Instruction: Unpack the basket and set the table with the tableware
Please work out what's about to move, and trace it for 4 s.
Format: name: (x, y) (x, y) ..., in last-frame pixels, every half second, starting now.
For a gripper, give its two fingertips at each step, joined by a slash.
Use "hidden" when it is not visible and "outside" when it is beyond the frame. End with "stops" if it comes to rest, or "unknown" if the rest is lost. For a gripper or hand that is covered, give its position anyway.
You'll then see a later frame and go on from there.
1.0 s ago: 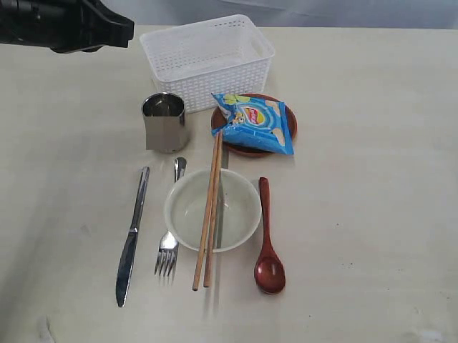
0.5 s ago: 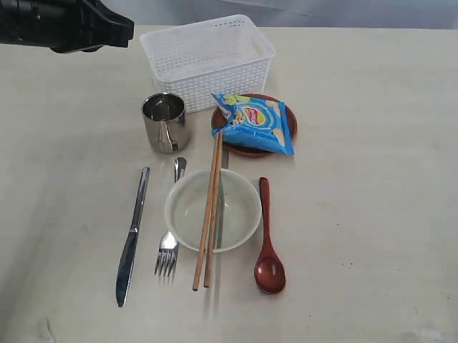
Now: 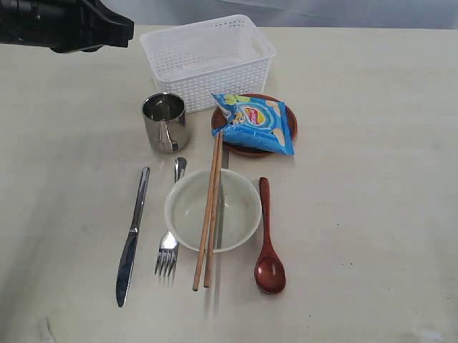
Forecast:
robot's left gripper: (132, 29)/(132, 29) (132, 29)/(132, 29) (131, 27)/(131, 27) outside outside outside outside outside outside

